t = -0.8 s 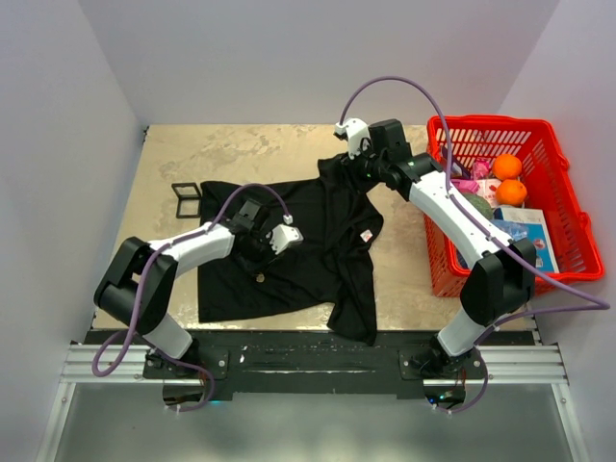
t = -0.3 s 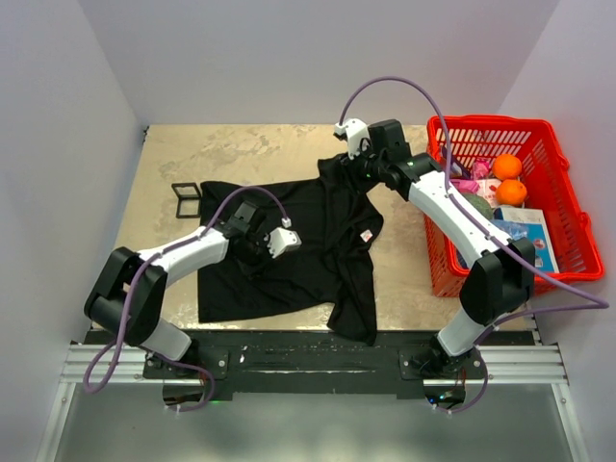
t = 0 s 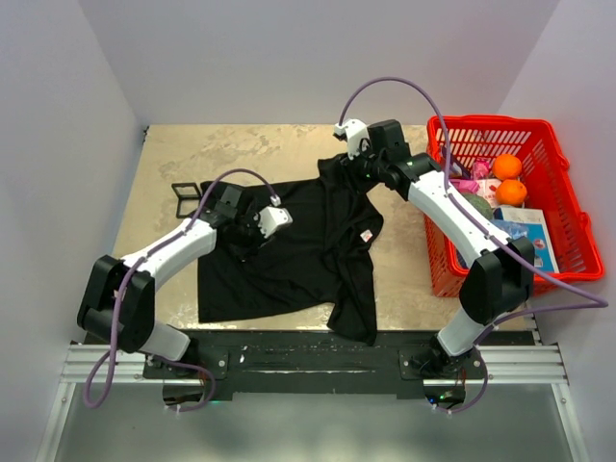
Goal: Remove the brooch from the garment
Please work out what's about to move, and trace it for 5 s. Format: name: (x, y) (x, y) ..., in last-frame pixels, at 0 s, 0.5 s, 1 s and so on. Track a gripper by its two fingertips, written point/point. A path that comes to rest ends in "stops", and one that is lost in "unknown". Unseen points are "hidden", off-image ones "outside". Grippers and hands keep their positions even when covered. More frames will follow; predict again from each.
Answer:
small round brooch: (244, 259) hidden hidden (251, 256) (249, 242) (243, 234) (210, 220) hidden hidden hidden (192, 211)
robot's left gripper: (254, 247)/(257, 254) (242, 249)/(247, 259) (240, 253)/(245, 262) (244, 258)/(245, 260) (246, 246)/(247, 247) (246, 239)/(247, 241) (200, 228)/(202, 229) (184, 207)/(186, 207) (182, 206)/(185, 207) (183, 207)/(189, 209) (166, 198)/(195, 205)

